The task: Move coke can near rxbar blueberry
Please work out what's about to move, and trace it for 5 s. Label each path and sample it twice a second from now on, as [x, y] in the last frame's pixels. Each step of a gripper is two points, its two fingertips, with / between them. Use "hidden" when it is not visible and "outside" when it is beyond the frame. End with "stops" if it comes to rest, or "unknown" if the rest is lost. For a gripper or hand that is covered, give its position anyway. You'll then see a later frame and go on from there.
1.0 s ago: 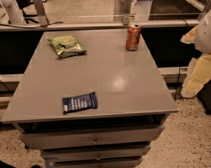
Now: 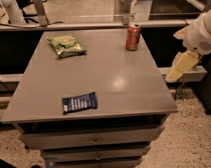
red coke can: [133, 37] [133, 37] [133, 37] [133, 37] [133, 37] [134, 40] [134, 43] [136, 48] [137, 59] [132, 62] [116, 72]
robot gripper with yellow fingers: [168, 80]/[174, 35] [153, 61]/[167, 26] [142, 48]/[161, 21] [134, 43]/[151, 24] [127, 39]/[135, 28] [128, 42]/[134, 33] [129, 45]/[132, 37] [130, 51]/[132, 44] [133, 61]/[134, 53] [127, 65]/[128, 56] [111, 76]/[113, 65]

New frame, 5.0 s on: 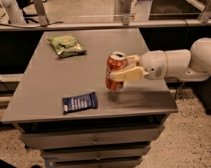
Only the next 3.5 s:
red coke can: [116, 72] [107, 82] [102, 88] [102, 87] [101, 87] [103, 87] [104, 88] [105, 89]
robot gripper with yellow fingers: [111, 76]/[113, 65] [101, 89]/[104, 75] [97, 96]/[100, 80] [98, 95]/[99, 79] [98, 95]/[99, 77] [109, 99]/[104, 72] [120, 104]/[109, 66] [127, 107]/[112, 62]

